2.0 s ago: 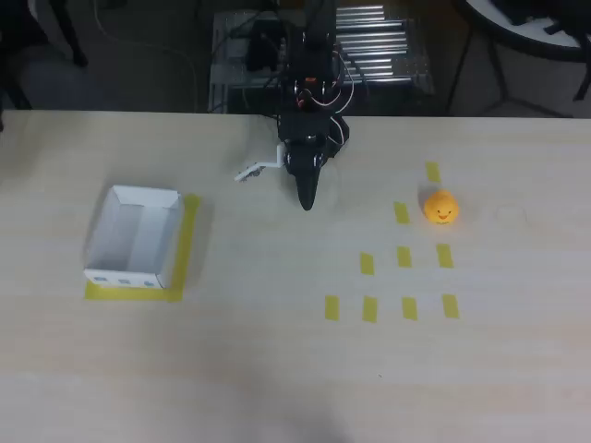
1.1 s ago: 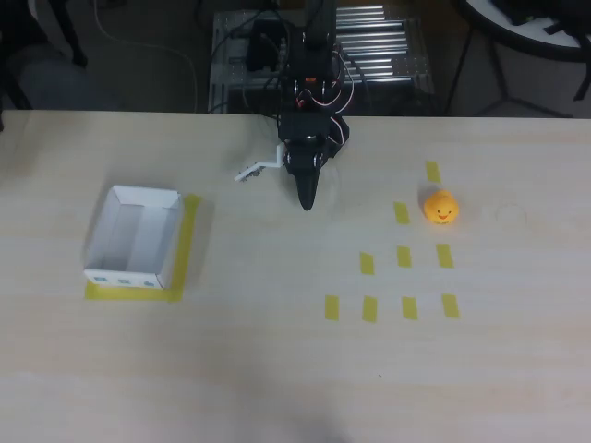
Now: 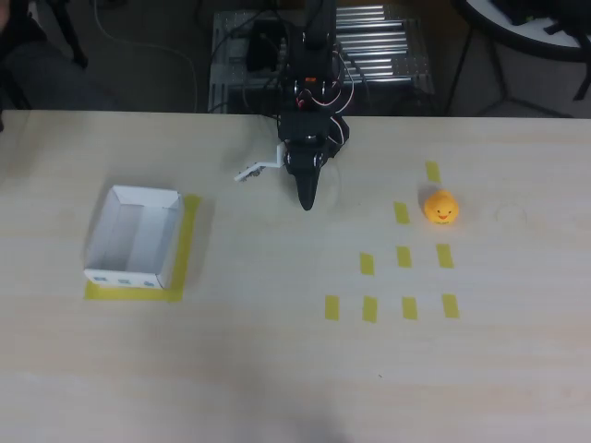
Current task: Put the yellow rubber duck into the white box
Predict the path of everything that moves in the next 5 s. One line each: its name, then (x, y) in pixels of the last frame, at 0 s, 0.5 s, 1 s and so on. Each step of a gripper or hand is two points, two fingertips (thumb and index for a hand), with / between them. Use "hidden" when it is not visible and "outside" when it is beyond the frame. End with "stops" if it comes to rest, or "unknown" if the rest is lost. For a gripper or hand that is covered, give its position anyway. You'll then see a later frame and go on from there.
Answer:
human hand: outside outside outside outside outside outside outside (2, 148)/(27, 153) (11, 160)/(48, 163) (17, 168)/(57, 171) (22, 176)/(62, 180)
gripper: (309, 210)/(309, 210) (309, 210)/(309, 210) (309, 210)/(308, 211) (307, 213)/(307, 213) (333, 192)/(333, 192) (377, 186)/(405, 194) (381, 181)/(443, 189) (399, 186)/(462, 197) (415, 191)/(476, 201) (414, 194)/(471, 204) (407, 198)/(460, 211)

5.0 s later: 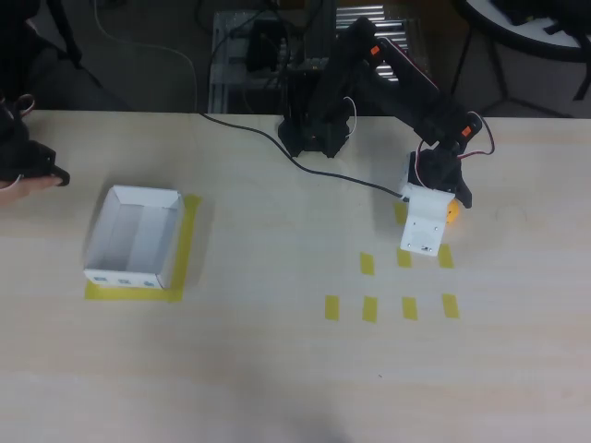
yellow rubber duck: (441, 208) (441, 208) hidden hidden hidden (167, 152) (131, 173) (143, 203) (150, 221) (146, 234) (141, 245)
gripper: (407, 198)/(460, 211) (417, 203)/(470, 218) (423, 205)/(469, 219) (436, 212)/(448, 216) (436, 221)/(446, 225) (162, 166)/(155, 164) (125, 177)/(117, 179) (145, 209)/(139, 213) (154, 228)/(149, 232) (148, 232)/(137, 242) (143, 235)/(139, 237)

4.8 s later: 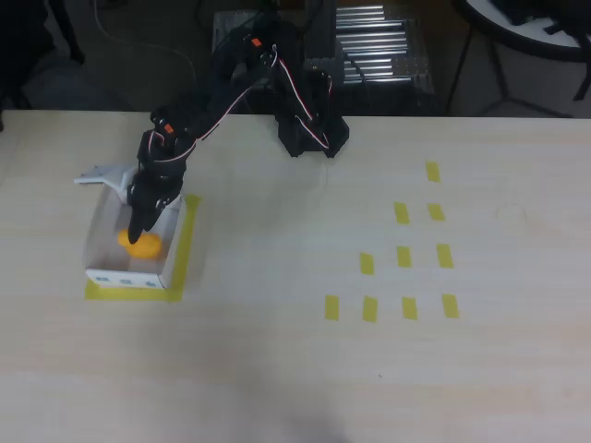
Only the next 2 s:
gripper: (145, 233)/(133, 242) (124, 208)/(124, 208) (283, 131)/(283, 131) (308, 205)/(308, 205) (308, 210)/(308, 210)

